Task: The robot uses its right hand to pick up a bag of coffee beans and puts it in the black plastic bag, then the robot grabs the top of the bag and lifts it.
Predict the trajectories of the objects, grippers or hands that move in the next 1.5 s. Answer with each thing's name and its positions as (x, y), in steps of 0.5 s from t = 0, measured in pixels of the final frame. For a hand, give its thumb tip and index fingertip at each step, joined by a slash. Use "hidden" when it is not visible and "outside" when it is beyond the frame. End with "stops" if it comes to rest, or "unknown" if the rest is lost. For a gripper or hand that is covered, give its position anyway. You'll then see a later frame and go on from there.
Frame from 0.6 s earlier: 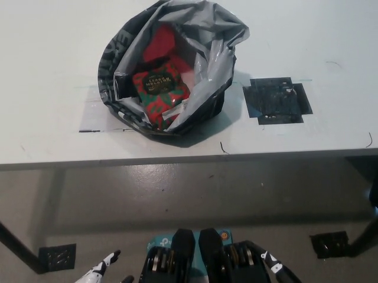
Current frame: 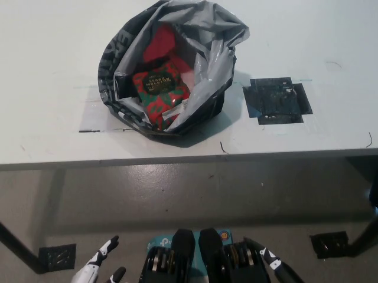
left robot hand: (123, 269)/(117, 238) (124, 263)/(119, 229) (129, 271)/(124, 239) (129, 268)/(124, 236)
right robot hand: (234, 282)/(245, 239) (232, 282)/(243, 231) (266, 275)/(284, 213) (265, 275)/(284, 213)

